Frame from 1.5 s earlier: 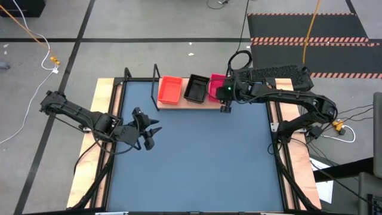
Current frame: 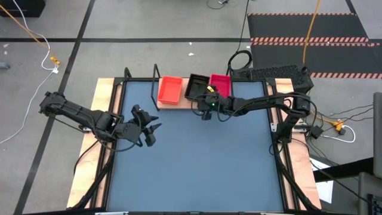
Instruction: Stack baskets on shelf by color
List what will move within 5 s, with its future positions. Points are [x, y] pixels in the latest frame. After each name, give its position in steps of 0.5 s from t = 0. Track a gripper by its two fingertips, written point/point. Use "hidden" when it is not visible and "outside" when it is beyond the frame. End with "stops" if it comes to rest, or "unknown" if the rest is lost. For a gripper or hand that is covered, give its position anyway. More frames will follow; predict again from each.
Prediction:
robot's left gripper: [159, 118]/[162, 124] [156, 118]/[159, 124] [156, 117]/[159, 122] [158, 117]/[161, 122] [155, 116]/[157, 121] [154, 112]/[156, 117] [150, 114]/[152, 119] stops
robot's right gripper: [197, 100]/[198, 96] [200, 101]/[201, 96] [200, 110]/[200, 105] [219, 130]/[218, 125] [236, 126]/[235, 121] [240, 129]/[239, 124] [240, 130]/[239, 125] [244, 136]/[242, 131] stops

